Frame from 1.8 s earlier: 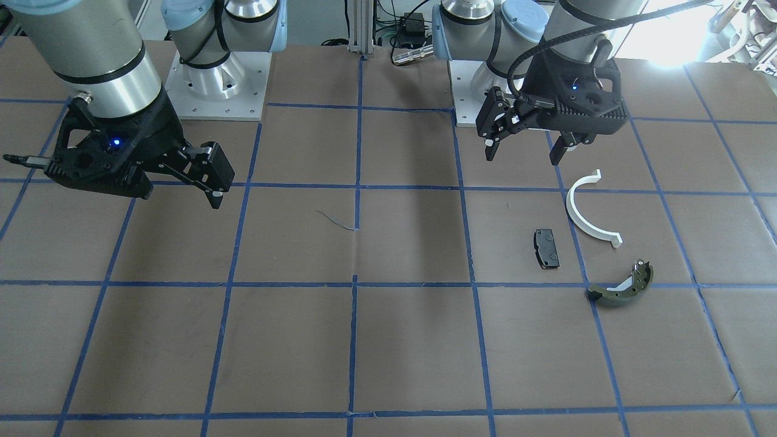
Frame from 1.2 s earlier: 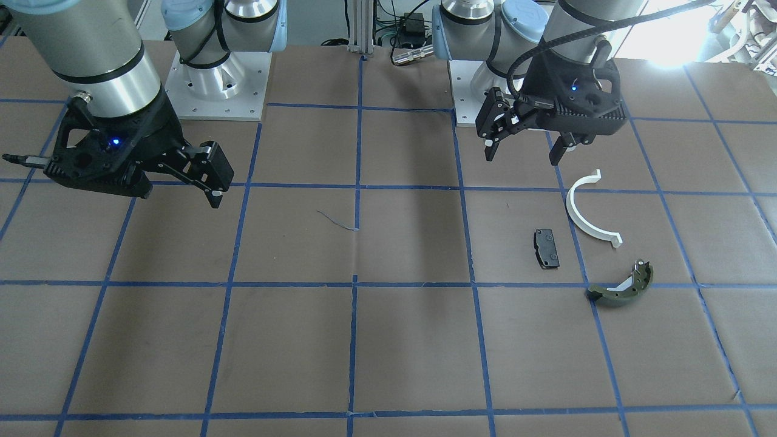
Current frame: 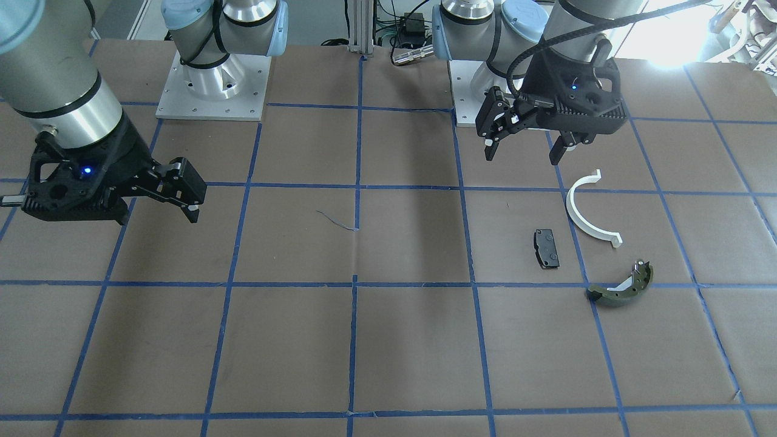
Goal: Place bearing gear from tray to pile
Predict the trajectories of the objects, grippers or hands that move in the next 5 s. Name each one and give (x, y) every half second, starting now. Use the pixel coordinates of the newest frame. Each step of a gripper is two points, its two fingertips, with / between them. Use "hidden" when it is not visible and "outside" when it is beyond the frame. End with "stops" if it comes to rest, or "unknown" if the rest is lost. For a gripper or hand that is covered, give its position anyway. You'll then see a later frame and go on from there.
robot's right gripper: (190, 217)/(125, 219) (94, 218)/(25, 221) outside outside outside outside outside outside outside outside outside

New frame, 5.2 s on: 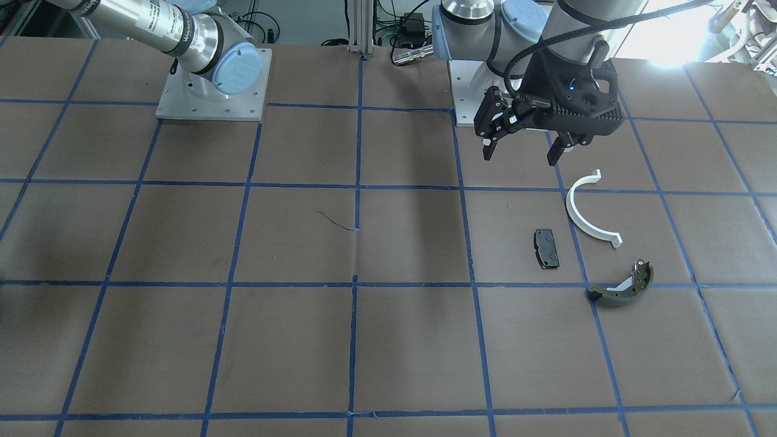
robot's right gripper: outside outside outside outside outside outside outside outside outside (140, 263)/(127, 262) (297, 262)/(284, 259)

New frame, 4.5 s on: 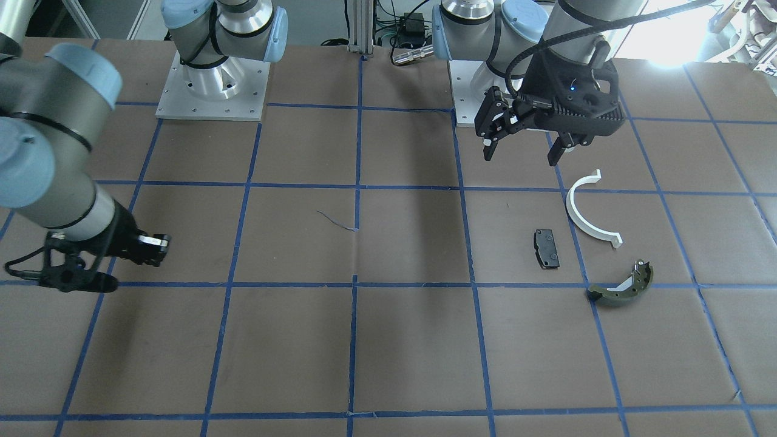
robot's left gripper: (547, 162)/(488, 158) (547, 162)/(488, 158) (547, 163)/(488, 158) (546, 163)/(488, 158) (530, 173)/(474, 170) (459, 211)/(410, 212) (426, 239)/(383, 242) (414, 262)/(372, 261) (407, 269)/(368, 265) (405, 269)/(372, 266) (395, 271)/(383, 270)
robot's right gripper: (151, 262)/(137, 261) (306, 263)/(294, 260) (386, 262)/(375, 259) (394, 262)/(362, 250) (335, 269)/(291, 258) (175, 267)/(121, 266) (11, 241)/outside outside outside outside outside

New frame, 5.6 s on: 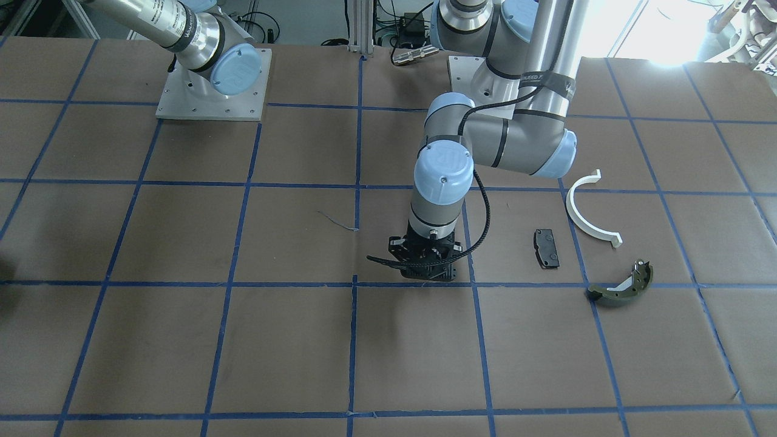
robot's left gripper: (427, 272)/(416, 271) (533, 263)/(521, 262) (586, 249)/(574, 249) (587, 247)/(577, 246) (589, 248)/(569, 246) (606, 248)/(563, 243) (614, 208)/(563, 203) (594, 158)/(538, 156) (560, 142)/(505, 143) (541, 141)/(486, 142) (539, 142)/(484, 144)
robot's right gripper: outside outside outside outside outside (75, 264)/(61, 264) (222, 244)/(209, 242) (328, 244)/(317, 241) (368, 249)/(358, 245) (359, 256)/(332, 248) (266, 248)/(216, 242)

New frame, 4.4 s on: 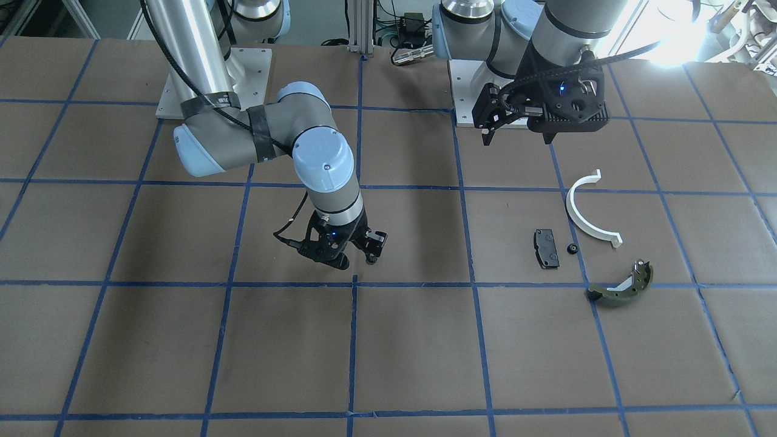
robot's left gripper: (543, 141)/(487, 143) (539, 141)/(484, 143) (519, 170)/(464, 171) (437, 225)/(387, 225) (391, 245)/(347, 245) (385, 258)/(343, 257) (388, 263)/(351, 263) (376, 267)/(363, 267) (381, 272)/(370, 272) (438, 263)/(428, 263) (513, 243)/(503, 242)
robot's right gripper: (368, 255)/(345, 247) (290, 253)/(243, 245) (222, 195)/(157, 192) (219, 128)/(149, 138) (212, 139)/(144, 141) (213, 155)/(147, 150) (216, 164)/(153, 159) (217, 165)/(154, 159) (215, 174)/(152, 169) stops

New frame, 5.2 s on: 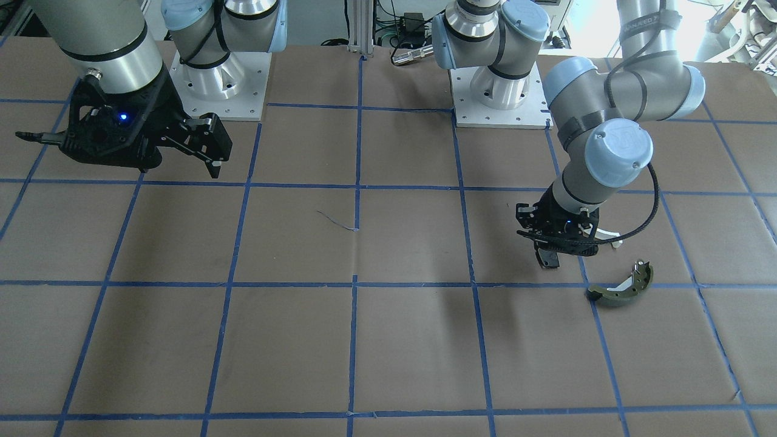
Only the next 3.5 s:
robot's left gripper: (541, 234)/(531, 233) (568, 231)/(559, 230) (571, 232)/(562, 231) (585, 233)/(561, 231) (611, 229)/(563, 224) (577, 177)/(520, 174) (537, 147)/(479, 144) (534, 148)/(476, 144)

